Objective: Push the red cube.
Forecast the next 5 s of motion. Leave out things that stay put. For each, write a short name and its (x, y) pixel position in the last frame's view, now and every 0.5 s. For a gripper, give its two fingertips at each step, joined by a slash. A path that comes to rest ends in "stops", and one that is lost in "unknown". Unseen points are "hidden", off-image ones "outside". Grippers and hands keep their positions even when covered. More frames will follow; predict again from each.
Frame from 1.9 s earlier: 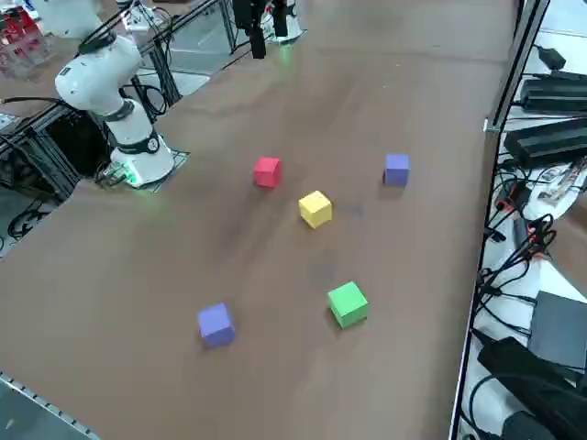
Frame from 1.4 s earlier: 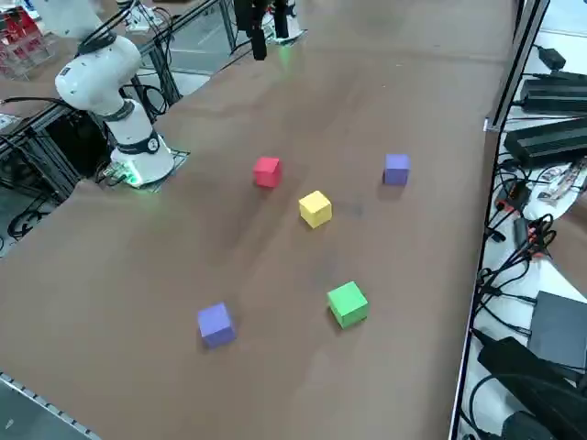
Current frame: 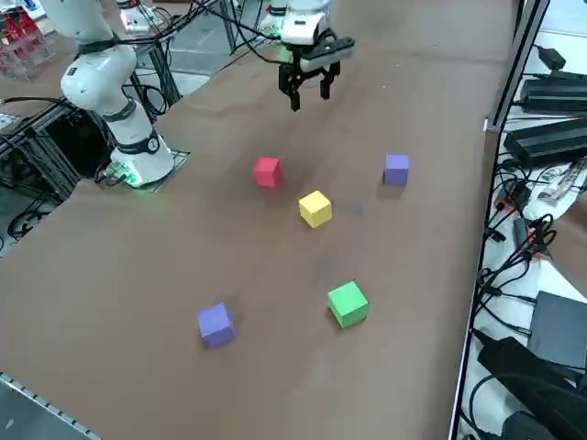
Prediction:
red cube: (267, 171) (267, 171) (267, 171) (267, 171) (267, 171) (267, 171) (267, 171) (267, 173) (266, 177) (260, 186) (249, 202)
gripper: (295, 109)/(326, 98) (293, 124)/(324, 118) (291, 134)/(319, 133) (292, 142)/(315, 143) (284, 152)/(301, 154) (277, 158)/(291, 160) (273, 162)/(285, 164) (272, 167)/(284, 170) (271, 173)/(281, 176) (267, 183)/(276, 186) (260, 195)/(268, 198)

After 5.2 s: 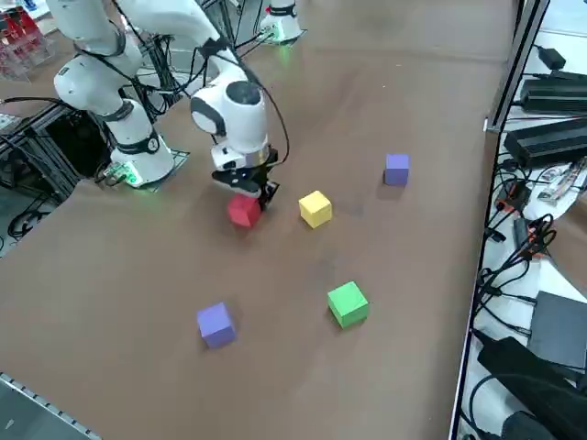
red cube: (244, 210) (229, 224) (214, 238) (196, 251) (176, 265) (161, 277) (154, 285) (152, 287) stops
gripper: (252, 205)/(261, 209) (239, 220)/(248, 223) (226, 231)/(235, 235) (207, 244)/(217, 248) (186, 257)/(195, 260) (169, 267)/(179, 269) (160, 275)/(170, 277) (160, 279)/(171, 281) (155, 270)/(182, 273) (161, 228)/(198, 229) (198, 174)/(236, 168)

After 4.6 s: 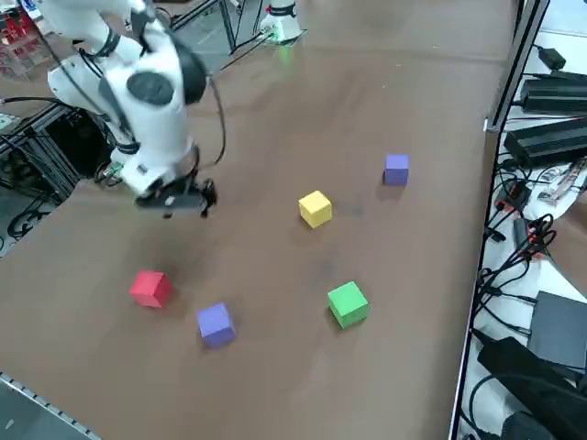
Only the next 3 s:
gripper: (168, 215)/(206, 214) (208, 163)/(246, 155) (227, 135)/(261, 119) (246, 103)/(277, 85) (258, 73)/(286, 55) (255, 63)/(275, 42) (253, 54)/(273, 33)

